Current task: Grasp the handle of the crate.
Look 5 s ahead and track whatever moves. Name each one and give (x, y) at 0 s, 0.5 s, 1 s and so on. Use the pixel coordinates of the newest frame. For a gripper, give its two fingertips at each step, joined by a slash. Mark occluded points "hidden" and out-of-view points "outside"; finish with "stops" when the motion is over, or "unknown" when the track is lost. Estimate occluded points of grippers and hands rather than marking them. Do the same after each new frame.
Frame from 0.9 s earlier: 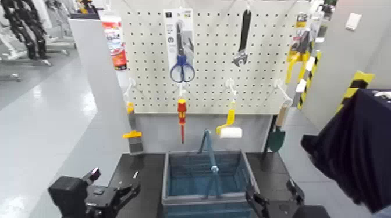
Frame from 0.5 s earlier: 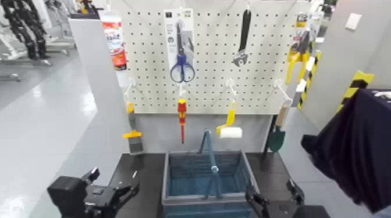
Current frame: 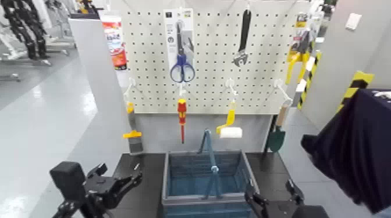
robot's left gripper: (106, 167)/(140, 168) (134, 165)/(158, 160) (162, 162)/(178, 153) (178, 158)/(187, 144) (194, 155)/(199, 136) (207, 155)/(210, 133) (209, 156)/(211, 131) (216, 153)/(218, 138) (221, 152)/(222, 148) (222, 148)/(222, 147) (223, 149)/(224, 148)
robot's right gripper: (250, 184)/(288, 184) (250, 185)/(288, 185) (249, 186)/(287, 186) (247, 185)/(285, 186) (245, 184)/(282, 184) (244, 181)/(281, 181) (242, 177)/(280, 177) (242, 176)/(280, 177) (243, 177)/(281, 177) (246, 179)/(284, 180) (246, 180)/(284, 181)

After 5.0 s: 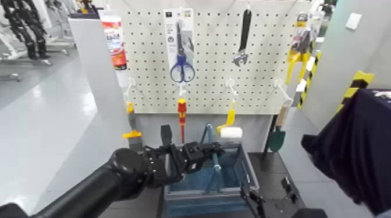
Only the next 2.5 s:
blue-grey crate with handle: (210, 176) (211, 184) (211, 192) (208, 200) (198, 204) (205, 202)
robot's left gripper: (223, 149)/(224, 148) (230, 155)/(230, 155) (226, 164)/(226, 163) (221, 172)/(221, 171) (213, 177)/(214, 176) (215, 177)/(216, 176)

